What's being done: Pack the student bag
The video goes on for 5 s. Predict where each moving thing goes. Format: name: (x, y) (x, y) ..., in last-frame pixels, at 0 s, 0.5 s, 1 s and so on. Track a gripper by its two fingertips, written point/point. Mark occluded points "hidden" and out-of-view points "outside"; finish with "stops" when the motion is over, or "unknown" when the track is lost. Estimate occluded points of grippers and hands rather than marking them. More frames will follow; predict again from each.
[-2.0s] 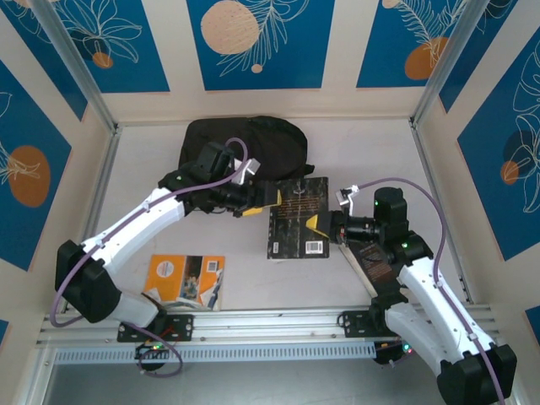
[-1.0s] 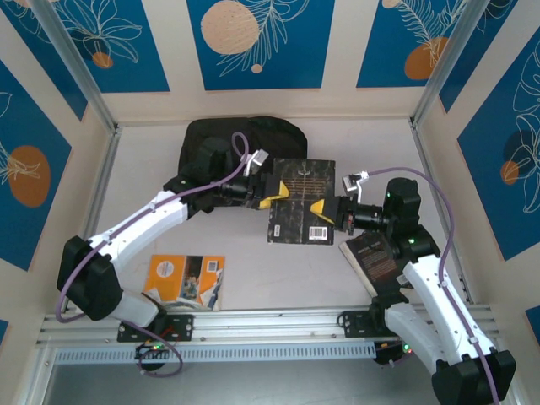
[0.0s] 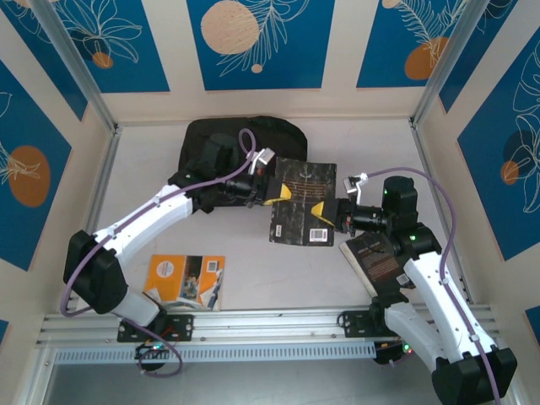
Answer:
black paperback book: (304, 202) (296, 162) (296, 149) (315, 160) (342, 211) (350, 229) (347, 227) (340, 214) (335, 212) (331, 219) (327, 226)
black backpack: (242, 161) (242, 161) (242, 161) (242, 161) (242, 161) (242, 161) (243, 170) (244, 184) (244, 191) (244, 194) (243, 196)
robot's left gripper: (290, 198)/(290, 198) (283, 162)/(284, 160) (282, 153)/(283, 151) (281, 167)/(286, 159) (274, 168)/(299, 165) (271, 174)/(292, 179) (274, 187)/(274, 187) (263, 222)/(263, 222) (264, 222)/(264, 222) (257, 231)/(264, 232) (273, 198)/(290, 204)
robot's right gripper: (312, 211)/(313, 213) (321, 181)/(321, 196) (313, 157)/(310, 169) (322, 169)/(321, 172) (355, 220)/(358, 222) (363, 235)/(366, 237) (356, 233)/(359, 236) (354, 216)/(357, 218) (348, 211)/(351, 213) (338, 227)/(341, 230) (337, 228)/(339, 231)

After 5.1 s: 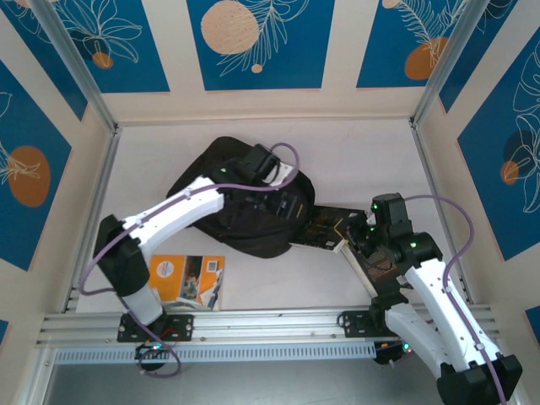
black paperback book: (326, 228) (325, 228) (324, 228) (323, 227) (322, 227) (322, 227) (319, 224) (305, 210) (291, 196) (283, 193) (283, 191)
robot's left gripper: (279, 204)/(296, 211) (283, 217)/(300, 227) (282, 219)/(298, 229) (283, 224)/(292, 230) (284, 225)/(286, 226) (282, 222)/(283, 222) (280, 221)/(281, 221) (259, 183)/(259, 183) (250, 184)/(252, 184) (241, 174)/(263, 178) (263, 181)/(280, 184)
robot's right gripper: (337, 228)/(339, 231) (337, 229)/(339, 233) (335, 228)/(338, 231) (335, 227)/(337, 231) (335, 227)/(337, 230) (335, 227)/(337, 231) (335, 228)/(337, 231) (348, 200)/(350, 203) (307, 195)/(309, 198) (298, 194)/(300, 197) (295, 190)/(297, 193)

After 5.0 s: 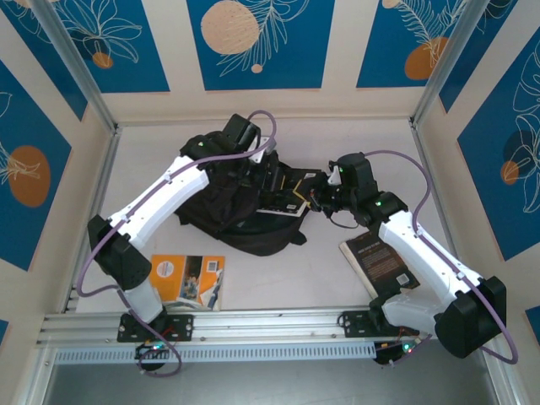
black paperback book: (283, 191) (281, 197) (272, 193) (263, 186) hidden hidden hidden hidden hidden hidden hidden
black backpack: (241, 198) (238, 195) (238, 195) (240, 195) (244, 191) (247, 191) (249, 194) (251, 195) (251, 194) (252, 193) (255, 190)
orange workbook: (184, 282) (184, 282) (184, 282) (184, 282) (184, 282) (184, 282) (184, 282) (184, 282) (184, 282) (188, 281) (209, 275)
robot's left gripper: (263, 181)/(279, 184) (248, 162)/(248, 162) (242, 153)/(243, 153) (251, 153)/(251, 153) (262, 147)/(262, 147) (249, 140)/(249, 140) (253, 157)/(253, 157) (225, 170)/(249, 168) (187, 227)/(216, 216) (198, 270)/(216, 260) (239, 265)/(254, 257)
robot's right gripper: (295, 190)/(297, 193) (297, 195)/(300, 197) (287, 194)/(289, 197) (270, 181)/(272, 184) (234, 175)/(238, 179) (253, 170)/(264, 179) (292, 185)/(303, 188) (320, 216)/(334, 218) (306, 225)/(320, 226) (286, 250)/(298, 247) (284, 256)/(296, 253)

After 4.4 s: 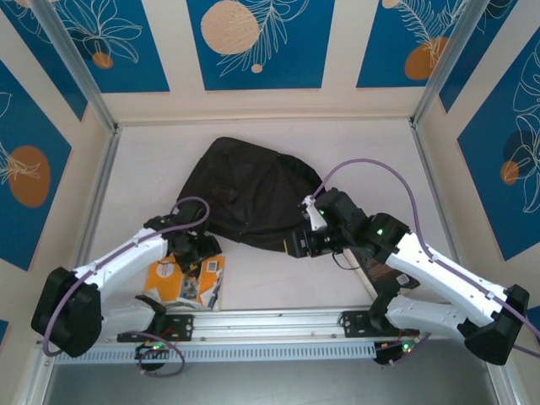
black backpack: (251, 194) (254, 191) (257, 188) (257, 186) (254, 183) stops
orange workbook: (184, 282) (205, 277) (225, 271) (234, 269) (236, 269) (236, 269) (234, 269) (237, 264) (241, 225) (259, 167) (270, 145)
robot's left gripper: (196, 264)/(215, 254) (226, 268)/(242, 259) (242, 258)/(259, 253) (225, 278)/(230, 277) (238, 291)/(238, 291) (238, 291)/(238, 291) (238, 291)/(238, 291) (214, 290)/(225, 288) (199, 255)/(225, 249) (227, 191)/(249, 178) (253, 167)/(265, 154)
robot's right gripper: (287, 246)/(300, 243) (284, 255)/(296, 251) (284, 270)/(294, 267) (263, 265)/(277, 259) (254, 259)/(270, 250) (253, 256)/(266, 249) (248, 259)/(255, 260) (260, 259)/(261, 259) (270, 237)/(272, 236) (286, 184)/(286, 184) (299, 162)/(298, 163)

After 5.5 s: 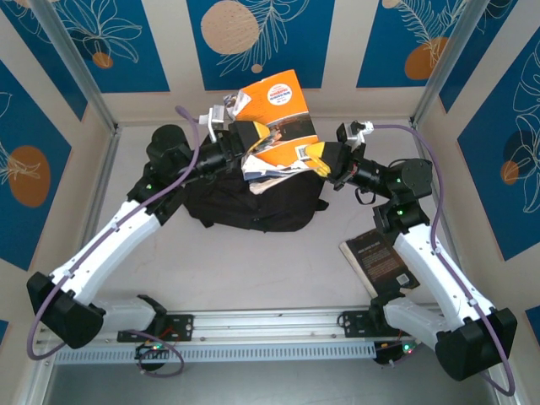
orange workbook: (272, 132) (278, 142) (277, 154) (282, 152) (287, 136) (290, 132) (288, 132) (308, 143) (335, 157) (355, 185) (358, 200)
robot's left gripper: (264, 147)/(267, 131) (262, 144)/(264, 133) (262, 149)/(264, 143) (266, 144)/(267, 142) (278, 131)/(278, 129) (276, 131)/(277, 130) (272, 129)/(273, 127) (274, 133)/(275, 132) (275, 142)/(292, 133) (258, 165)/(283, 169) (244, 175)/(267, 180)
robot's right gripper: (306, 150)/(305, 151) (312, 164)/(312, 165) (311, 176)/(311, 177) (315, 168)/(315, 175) (310, 142)/(308, 148) (312, 139)/(307, 149) (308, 150)/(304, 160) (311, 149)/(310, 151) (343, 159)/(343, 161) (370, 194)/(372, 196) (372, 205)/(374, 206)

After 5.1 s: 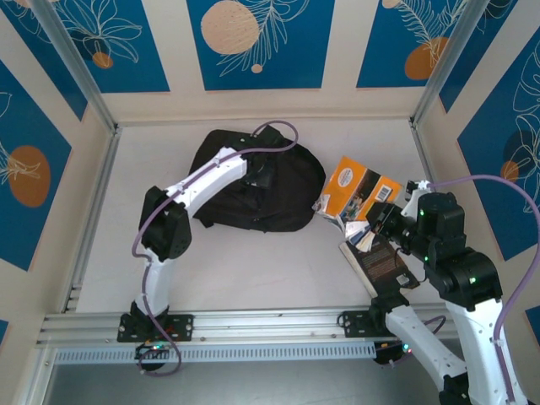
black backpack: (252, 181) (251, 181) (253, 192) (255, 203) (257, 211) (255, 212) (253, 213) (251, 213) (251, 212) (252, 211) (255, 209)
orange workbook: (357, 202) (355, 201) (358, 190) (341, 191) (324, 195) (321, 203) (318, 210) (307, 211) (287, 205) (268, 198) (257, 194)
robot's left gripper: (241, 177)/(262, 182) (251, 182)/(252, 182) (242, 175)/(242, 175) (244, 186)/(256, 186) (276, 179)/(300, 180) (288, 198)/(303, 198) (264, 179)/(264, 179) (252, 174)/(252, 174) (257, 166)/(257, 166) (261, 166)/(261, 166) (271, 163)/(271, 163)
robot's right gripper: (370, 207)/(372, 208) (368, 205)/(370, 207) (372, 196)/(374, 198) (338, 198)/(339, 200) (334, 193)/(335, 196) (333, 194)/(333, 196) (338, 207)/(339, 209) (327, 209)/(328, 210) (303, 197)/(304, 199) (288, 193)/(289, 195) (264, 187)/(267, 191)

